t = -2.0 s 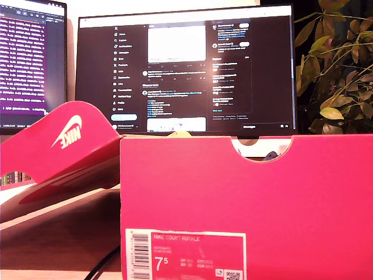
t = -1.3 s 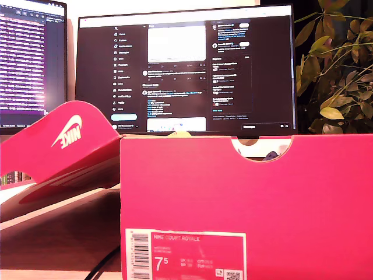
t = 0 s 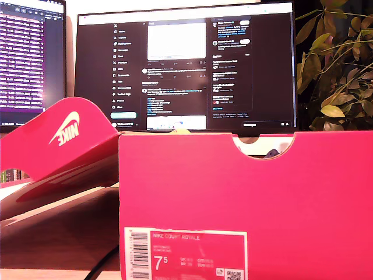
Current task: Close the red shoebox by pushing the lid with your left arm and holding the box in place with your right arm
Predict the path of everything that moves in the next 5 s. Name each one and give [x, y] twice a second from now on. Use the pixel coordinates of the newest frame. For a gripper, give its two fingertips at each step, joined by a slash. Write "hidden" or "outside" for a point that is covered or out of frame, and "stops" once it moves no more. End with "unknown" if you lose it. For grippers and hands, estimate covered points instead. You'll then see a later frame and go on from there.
red Nike shoebox with hinged lid: [224, 197] [224, 197] [224, 197] [224, 197] [222, 193] [220, 185] [224, 181] [229, 183] [236, 193] [242, 203] [244, 205]
left gripper: outside outside outside outside outside outside outside [86, 24]/[82, 27] [136, 21]/[134, 25] [187, 19]/[185, 22] [178, 38]/[176, 42]
right gripper: outside outside [347, 172]/[351, 175] [329, 169]/[334, 172] [311, 171]/[316, 174] [307, 172]/[312, 175] [305, 172]/[310, 175] [307, 159]/[311, 162] [314, 127]/[317, 130] [320, 95]/[323, 98] [308, 117]/[311, 120]

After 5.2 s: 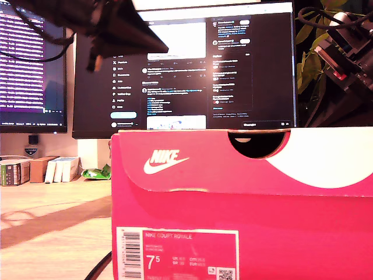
left gripper: [168, 48]/[167, 52] [132, 40]/[130, 43] outside outside outside outside outside outside outside outside outside
right gripper: [301, 131]/[305, 134] [303, 107]/[306, 111] [323, 61]/[326, 64] outside outside outside outside outside outside outside outside

